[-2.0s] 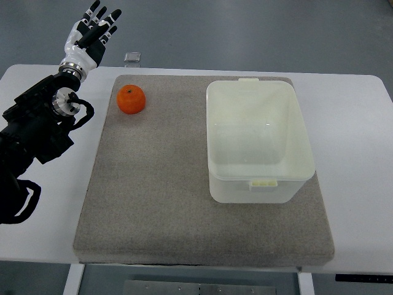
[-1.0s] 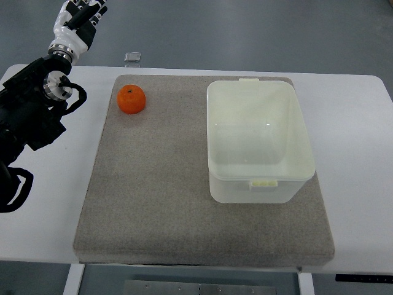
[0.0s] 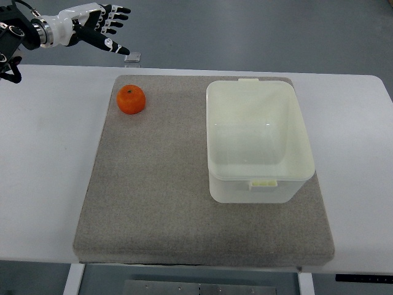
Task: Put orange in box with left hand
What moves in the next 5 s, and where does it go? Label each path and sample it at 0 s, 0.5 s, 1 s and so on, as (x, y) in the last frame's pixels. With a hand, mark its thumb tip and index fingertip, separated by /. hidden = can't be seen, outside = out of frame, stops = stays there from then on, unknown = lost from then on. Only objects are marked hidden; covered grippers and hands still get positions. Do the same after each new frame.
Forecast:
orange: (131, 100) (131, 100) (131, 100) (131, 100) (131, 100) (131, 100) (130, 100) (129, 101) (128, 97) (127, 88) (137, 77)
left robot hand: (128, 53)/(130, 10) (117, 87)/(137, 52) (113, 110)/(144, 79) (119, 116)/(149, 85) (122, 117)/(150, 85) (124, 121)/(152, 89) (125, 120)/(150, 92) (126, 117)/(145, 96) (126, 113)/(144, 92) (127, 105)/(143, 83) (135, 95)/(154, 71)

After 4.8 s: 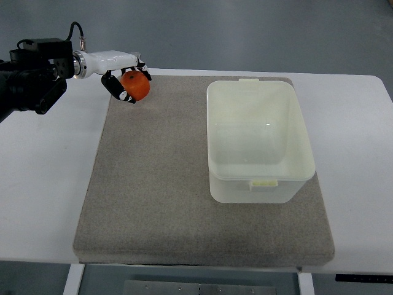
orange: (134, 85) (139, 64) (174, 53) (216, 85) (257, 118) (255, 134) (254, 138) (260, 135) (268, 130) stops
left robot hand: (134, 102)/(151, 80) (137, 85)/(158, 59) (169, 76)/(196, 48) (206, 106)/(239, 85) (243, 137)/(281, 122) (242, 152)/(278, 137) (242, 156)/(277, 141) (238, 135)/(280, 110) (232, 102)/(280, 64) (183, 37)/(199, 8) (168, 25)/(154, 0)

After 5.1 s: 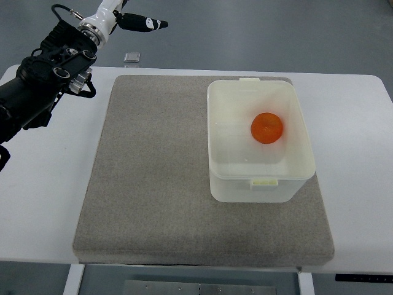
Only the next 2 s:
left robot hand: (167, 24)/(147, 0) (150, 18)/(124, 0) (130, 9)/(101, 0) (127, 13)/(99, 2) (125, 20)/(102, 9)

